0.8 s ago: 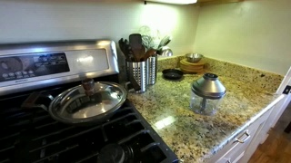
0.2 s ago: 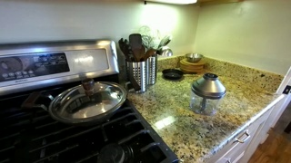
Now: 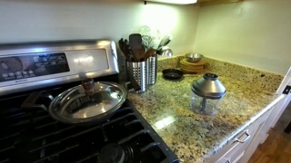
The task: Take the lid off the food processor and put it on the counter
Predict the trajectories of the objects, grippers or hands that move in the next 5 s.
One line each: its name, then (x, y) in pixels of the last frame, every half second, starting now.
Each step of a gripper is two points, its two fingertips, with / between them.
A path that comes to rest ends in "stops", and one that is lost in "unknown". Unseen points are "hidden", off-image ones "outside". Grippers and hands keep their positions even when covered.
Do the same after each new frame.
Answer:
gripper: outside outside (269, 36)/(258, 39) (257, 46)/(246, 49) (250, 47)/(239, 50) (235, 55)/(224, 58) (223, 64)/(213, 68) (222, 65)/(212, 70) (219, 70)/(210, 75) (214, 73)/(206, 78) (212, 75)/(205, 80)

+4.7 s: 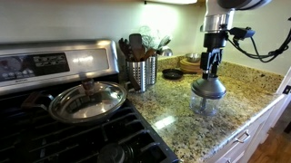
silver conical food processor lid: (209, 86) (209, 86) (208, 86) (209, 85) (211, 82) (214, 75) (217, 70) (216, 69) (214, 74) (213, 79) (212, 85)
gripper: (213, 74)/(205, 79) (213, 76)/(205, 81) (210, 75)/(204, 78) (210, 75)/(204, 78) (212, 72)/(207, 75) (216, 64)/(210, 67) (221, 59)/(214, 61) (221, 60)/(213, 62) (217, 68)/(209, 69) (217, 77)/(208, 78) (217, 80)/(208, 80)

